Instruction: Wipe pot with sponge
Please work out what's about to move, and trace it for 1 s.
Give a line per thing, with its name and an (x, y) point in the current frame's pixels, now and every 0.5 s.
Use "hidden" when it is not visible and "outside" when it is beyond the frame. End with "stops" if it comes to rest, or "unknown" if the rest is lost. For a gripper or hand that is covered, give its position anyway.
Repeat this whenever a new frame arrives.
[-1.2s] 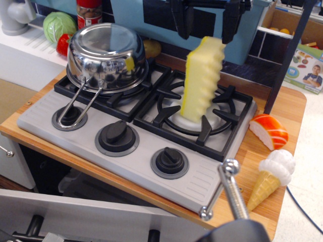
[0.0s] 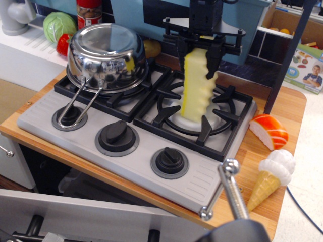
yellow sponge: (199, 80) (144, 27) (112, 15)

